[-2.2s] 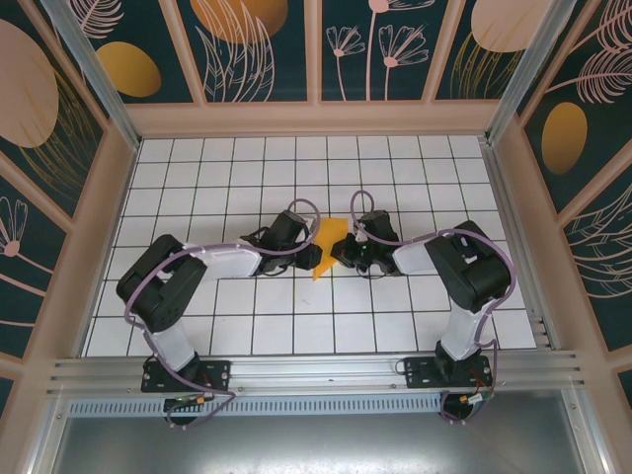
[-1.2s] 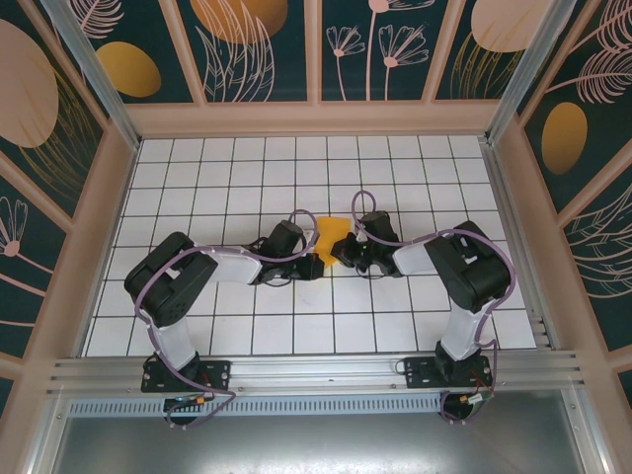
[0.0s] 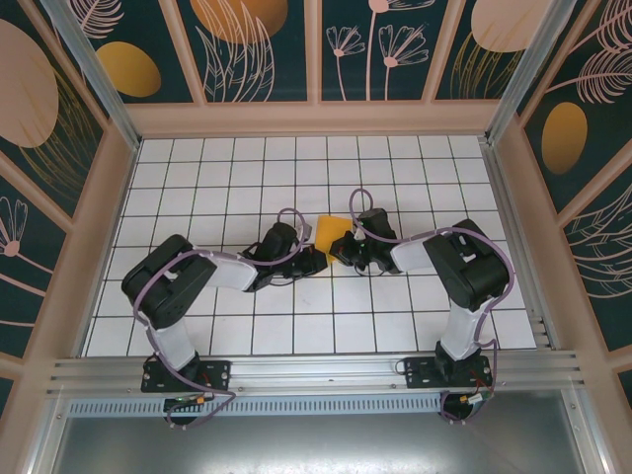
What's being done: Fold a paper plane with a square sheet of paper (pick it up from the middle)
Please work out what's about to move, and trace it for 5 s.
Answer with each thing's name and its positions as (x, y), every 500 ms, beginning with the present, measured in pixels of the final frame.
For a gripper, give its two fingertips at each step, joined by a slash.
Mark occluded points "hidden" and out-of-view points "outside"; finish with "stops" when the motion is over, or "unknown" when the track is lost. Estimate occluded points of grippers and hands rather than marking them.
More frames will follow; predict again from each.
orange folded paper: (330, 240) (330, 240) (329, 240) (329, 240) (329, 240) (329, 240) (327, 245) (324, 250) stops
robot's left gripper: (327, 263)/(328, 262) (319, 266)/(319, 266) (306, 276)/(307, 275) (318, 259)/(321, 258) (318, 265)/(320, 264) (301, 275)/(303, 274) (303, 262)/(306, 261) (315, 261)/(317, 261) (311, 264)/(312, 264) stops
robot's right gripper: (330, 252)/(330, 252) (330, 252)/(330, 253) (330, 252)/(330, 253) (329, 252)/(330, 253) (329, 252)/(329, 252) (328, 252)/(328, 253) (323, 263)/(325, 265) (339, 252)/(349, 260) (333, 255)/(344, 264) (336, 253)/(346, 262) (332, 249)/(342, 258)

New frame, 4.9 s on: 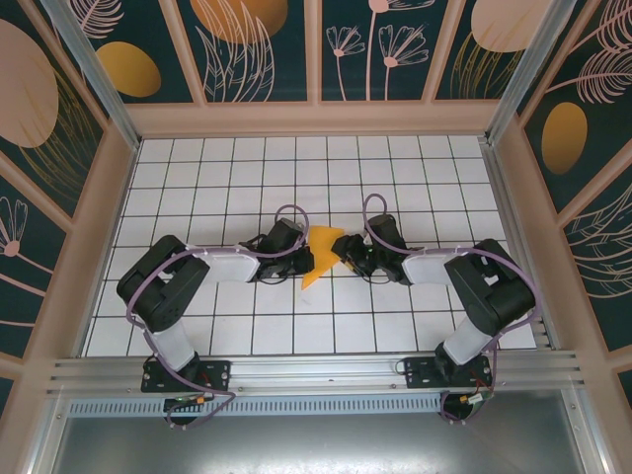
robot's left gripper: (309, 263)/(311, 263) (308, 261)/(311, 261) (308, 256)/(311, 256) (307, 258)/(309, 258) (306, 258)/(309, 258) (303, 252)/(312, 251) (304, 270)/(318, 271) (303, 271)/(316, 273) (298, 277)/(310, 278) (300, 276)/(307, 277) (304, 276)/(305, 276)
robot's right gripper: (333, 249)/(342, 259) (333, 248)/(342, 258) (333, 249)/(343, 260) (331, 248)/(340, 259) (326, 248)/(333, 256) (324, 252)/(326, 254) (324, 254)/(325, 255) (323, 256)/(326, 259) (322, 254)/(323, 255) stops

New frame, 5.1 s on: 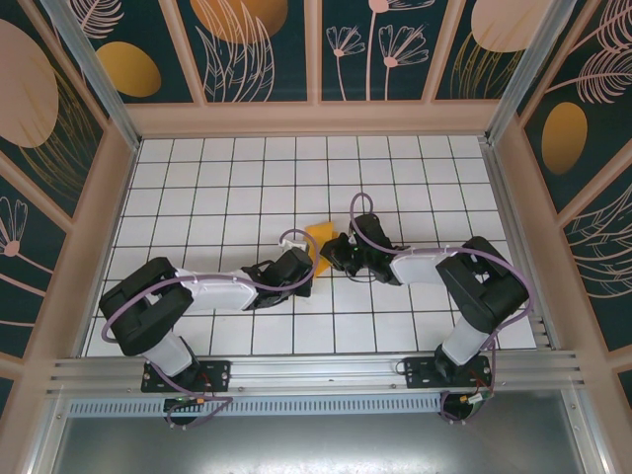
orange folded paper: (319, 251) (311, 256) (309, 261) stops
robot's left gripper: (304, 276)/(305, 276) (299, 279)/(299, 279) (296, 285)/(296, 285) (295, 287)/(295, 287) (295, 287)/(295, 287) (296, 277)/(298, 276) (294, 280)/(300, 277) (281, 264)/(288, 261) (288, 269)/(290, 268) (297, 275)/(298, 274) (298, 278)/(299, 277)
robot's right gripper: (320, 252)/(323, 254) (337, 228)/(346, 235) (318, 251)/(320, 253) (302, 258)/(304, 258) (295, 256)/(297, 257) (296, 258)/(298, 259) (297, 258)/(301, 260) (305, 253)/(319, 260) (300, 261)/(315, 264) (303, 262)/(315, 265) (308, 268)/(310, 268)

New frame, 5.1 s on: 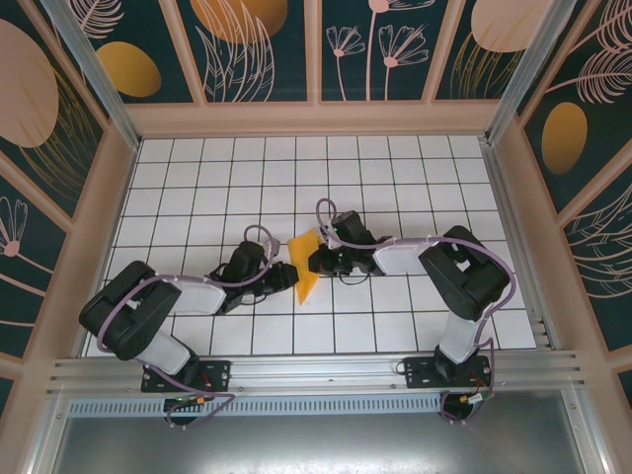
robot's left gripper: (297, 276)/(300, 275) (290, 269)/(298, 268) (296, 278)/(308, 280) (302, 274)/(310, 277) (302, 275)/(307, 276) (303, 276)/(303, 276) (294, 281)/(294, 281) stops
robot's right gripper: (309, 267)/(310, 267) (314, 262)/(314, 263) (315, 261)/(316, 262) (315, 261)/(316, 261) (315, 262)/(315, 262) (308, 251)/(319, 261) (333, 248)/(336, 250) (313, 259)/(314, 260) (315, 264)/(316, 265) (307, 254)/(319, 262) (298, 258)/(311, 265)

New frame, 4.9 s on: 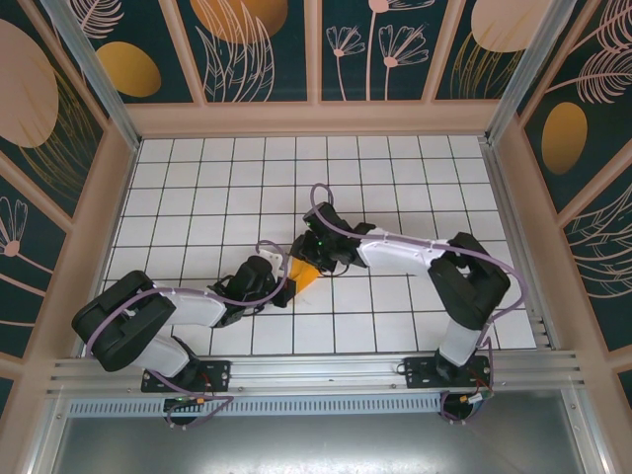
robot's left gripper: (295, 285)/(296, 285) (295, 285)/(295, 285) (291, 285)/(291, 285) (290, 286)/(290, 286) (289, 284)/(289, 284) (289, 285)/(290, 285) (290, 283)/(294, 282) (291, 282)/(291, 282) (285, 287)/(286, 287) stops
robot's right gripper: (296, 254)/(308, 260) (302, 261)/(316, 268) (326, 257)/(326, 257) (313, 257)/(314, 257) (310, 265)/(310, 265) (309, 266)/(310, 266) (308, 266)/(309, 266) (307, 267)/(308, 267) stops

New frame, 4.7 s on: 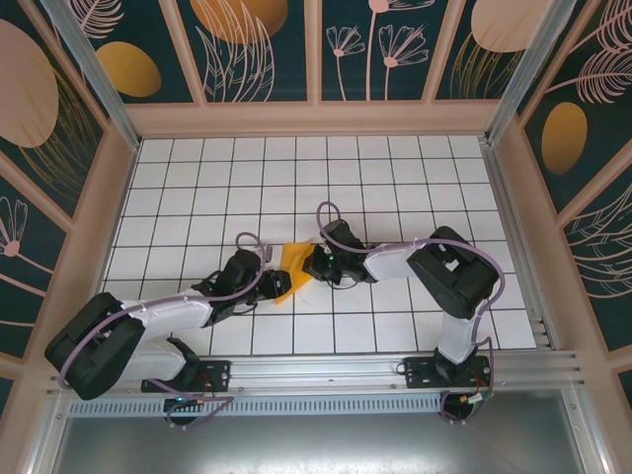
robot's left gripper: (283, 281)/(290, 279) (286, 285)/(288, 284) (285, 290)/(285, 290) (283, 291)/(283, 291) (285, 292)/(285, 292) (282, 289)/(282, 289) (281, 289)/(281, 289) (281, 289)/(281, 289) (281, 289)/(284, 287) (279, 290)/(280, 290) (278, 294)/(278, 294)
robot's right gripper: (304, 270)/(305, 270) (303, 270)/(304, 270) (302, 271)/(302, 271) (305, 266)/(306, 267) (291, 266)/(292, 267) (285, 268)/(286, 268) stops

